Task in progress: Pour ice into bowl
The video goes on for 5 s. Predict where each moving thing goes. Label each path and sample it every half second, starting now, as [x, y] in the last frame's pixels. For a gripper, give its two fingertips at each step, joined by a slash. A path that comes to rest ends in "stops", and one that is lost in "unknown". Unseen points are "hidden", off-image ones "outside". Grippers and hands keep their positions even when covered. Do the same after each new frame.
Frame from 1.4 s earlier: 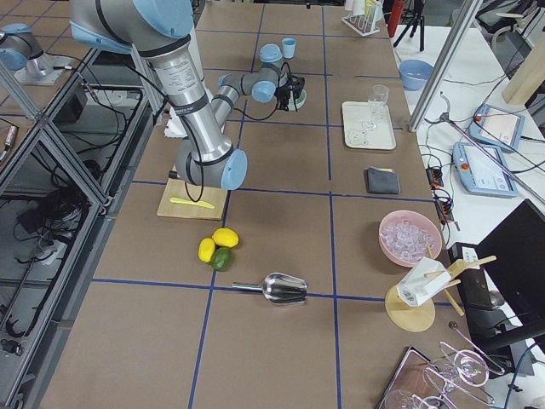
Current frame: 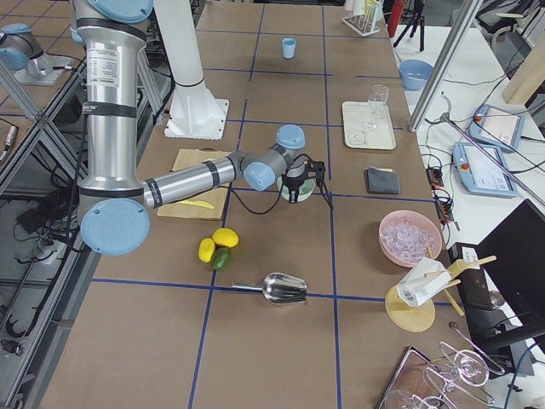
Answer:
pale green bowl: [295, 187] [291, 197] [287, 206] [285, 211] stops
robot's right gripper: [295, 200]/[295, 202] [288, 221]/[288, 222] [286, 224]/[286, 225] [288, 217]/[287, 228] [296, 206]/[294, 230] [307, 224]/[308, 251] [311, 244]/[316, 274] [309, 246]/[316, 276] [309, 246]/[313, 275] [309, 237]/[315, 265] [310, 228]/[316, 256]

